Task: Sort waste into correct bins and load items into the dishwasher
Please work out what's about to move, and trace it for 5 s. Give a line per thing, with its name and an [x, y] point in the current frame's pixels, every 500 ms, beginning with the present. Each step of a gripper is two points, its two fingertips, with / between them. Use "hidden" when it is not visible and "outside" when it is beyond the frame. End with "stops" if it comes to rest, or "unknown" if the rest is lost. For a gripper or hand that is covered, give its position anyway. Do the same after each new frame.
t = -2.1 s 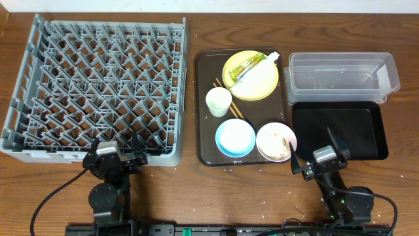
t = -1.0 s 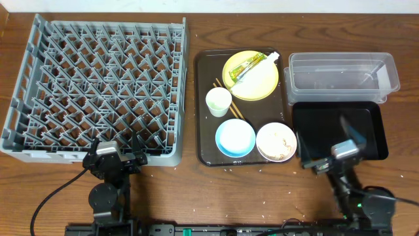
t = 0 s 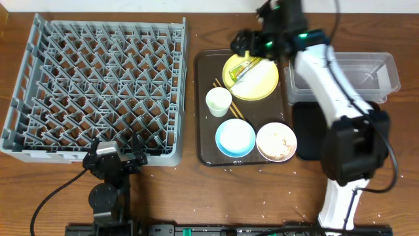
green-yellow snack wrapper: [247, 66] [251, 63] [256, 59] [281, 64] [320, 73] [328, 75] stops
white paper napkin: [256, 71] [258, 69] [260, 67] [284, 74] [322, 86] [330, 88] stops
pinkish-white bowl: [276, 142] [276, 142] [276, 142] [276, 142] [276, 142] [276, 142] [276, 142] [276, 142] [288, 124] [323, 122] [336, 121]
rice and food scraps: [278, 144] [278, 144] [278, 144] [278, 144] [278, 144] [278, 144] [278, 144] [278, 144] [290, 127] [325, 130] [336, 135]
robot's right gripper: [232, 46]/[256, 49] [242, 69]/[260, 74] [254, 75]/[254, 75] [323, 50]/[323, 50] [332, 56]/[347, 83] [264, 93]/[292, 95] [254, 157]/[269, 150] [261, 153]/[261, 153] [260, 132]/[260, 132] [313, 115]/[313, 115] [336, 113]/[336, 113]

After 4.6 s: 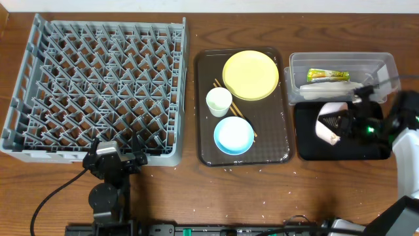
pinkish-white bowl: [331, 123] [337, 121] [342, 121] [327, 119] [293, 115] [282, 127] [275, 135] stops
rice and food scraps: [333, 132] [337, 136] [339, 139] stops
white cup: [219, 102] [219, 102] [219, 102] [219, 102] [219, 102] [219, 102] [219, 102] [219, 102] [219, 102] [220, 102] [239, 64]
robot's left gripper: [99, 132]/[135, 128] [99, 132]/[135, 128] [99, 132]/[135, 128] [99, 132]/[135, 128] [99, 132]/[135, 128] [99, 132]/[135, 128] [99, 132]/[135, 128] [99, 132]/[135, 128] [99, 132]/[135, 128] [99, 131]/[135, 128] [119, 113]/[150, 112]
robot's right gripper: [320, 118]/[320, 118] [339, 110]/[339, 110] [346, 112]/[346, 112] [338, 110]/[338, 110] [266, 117]/[266, 117] [259, 136]/[259, 136] [254, 137]/[263, 137] [235, 84]/[253, 84] [224, 101]/[232, 101] [230, 100]/[230, 100] [251, 66]/[251, 66]

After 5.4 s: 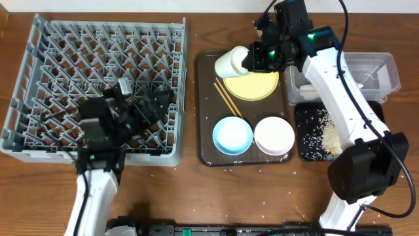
white cup: [232, 63] [213, 73] [202, 86] [188, 101] [188, 102] [189, 102] [183, 99] [147, 81] [134, 64] [141, 87] [151, 123]
robot's left gripper: [162, 96]/[176, 88] [184, 109]/[183, 89] [187, 105]/[186, 91] [188, 106]/[186, 93] [187, 104]/[186, 96] [187, 104]/[186, 96] [183, 102]/[181, 93] [140, 83]/[136, 74] [125, 66]/[122, 52] [129, 86]/[138, 69] [138, 120]/[153, 104]
robot's right gripper: [243, 64]/[243, 64] [221, 74]/[221, 74] [204, 85]/[204, 85] [189, 99]/[189, 99] [189, 100]/[190, 100] [198, 87]/[201, 84] [215, 72]/[219, 71] [217, 72]/[222, 71] [218, 74]/[223, 73] [219, 77]/[225, 76] [219, 77]/[225, 77]

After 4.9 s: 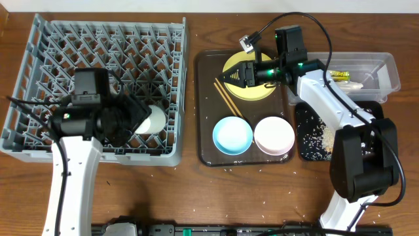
white cup: [149, 119] [157, 139] stops
light blue bowl: [232, 136] [232, 136] [232, 136] [232, 136] [233, 135] [233, 129] [219, 99] [156, 39] hidden [145, 41] [140, 42]
robot's left gripper: [138, 115]/[153, 100] [148, 131]/[165, 118] [145, 134]/[166, 119] [193, 103]/[218, 102] [213, 121]/[233, 124] [227, 129]/[227, 129] [212, 86]/[212, 86] [135, 33]/[136, 33] [128, 32]/[129, 31] [135, 36]/[136, 36] [130, 31]/[131, 31]
robot's right gripper: [220, 77]/[225, 77] [220, 79]/[226, 78] [221, 80]/[227, 79] [264, 77]/[287, 77] [271, 76]/[294, 77] [272, 77]/[295, 78] [267, 77]/[300, 78] stops

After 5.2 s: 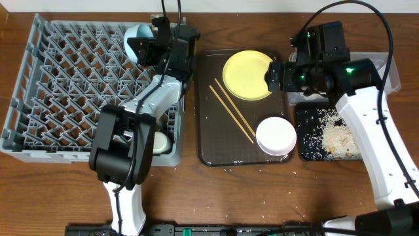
white cup: [158, 142] [158, 142] hidden [163, 137] [163, 137] [164, 136] [164, 136] [164, 136] [165, 134] [170, 127] [170, 127]
light blue bowl: [139, 43] [153, 45] [159, 48] [159, 46] [159, 44] [159, 43] [162, 45] [166, 45] [163, 43] [150, 37] [154, 38]
robot's left gripper: [132, 33]/[133, 32] [140, 35]/[149, 36] [161, 39]/[174, 43] [161, 45]/[179, 48] [165, 48]/[185, 52] [161, 50]/[190, 54] [140, 31]/[171, 28] [150, 31]/[180, 34] [148, 31]/[179, 34] [127, 30]/[158, 30] [138, 30]/[168, 26]

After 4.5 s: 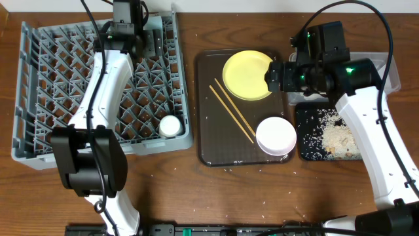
light blue bowl: [150, 37] [154, 38] [158, 40] [160, 41] hidden hidden hidden hidden [164, 49] stops
robot's left gripper: [127, 30]/[158, 30] [137, 30]/[167, 26] [145, 20]/[177, 22] [151, 24]/[168, 25] [148, 28]/[163, 29] [145, 35]/[159, 36] [148, 40]/[178, 43] [162, 52]/[191, 53] [185, 90]/[208, 89] [193, 109]/[216, 110] [188, 128]/[211, 128]

